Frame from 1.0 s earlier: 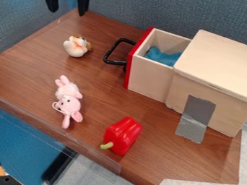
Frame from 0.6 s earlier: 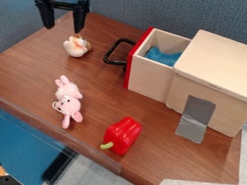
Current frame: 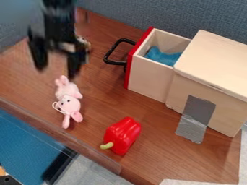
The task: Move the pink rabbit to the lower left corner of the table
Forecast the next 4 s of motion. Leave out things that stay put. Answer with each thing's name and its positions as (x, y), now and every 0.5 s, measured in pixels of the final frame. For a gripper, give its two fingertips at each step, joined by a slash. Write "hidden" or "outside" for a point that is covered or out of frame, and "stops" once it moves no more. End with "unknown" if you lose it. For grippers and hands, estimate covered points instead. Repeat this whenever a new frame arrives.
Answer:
pink plush rabbit: (68, 101) (68, 100) (72, 93) (64, 81) (56, 70) (34, 56) (19, 48) (13, 61) (8, 66)
black gripper: (41, 70)/(72, 79) (55, 112)/(83, 124) (67, 113)/(88, 122) (55, 92)/(70, 99) (42, 72)/(51, 75) (21, 54)/(26, 56) (7, 51)/(12, 53) (1, 70)/(6, 72) (0, 55)/(8, 62)

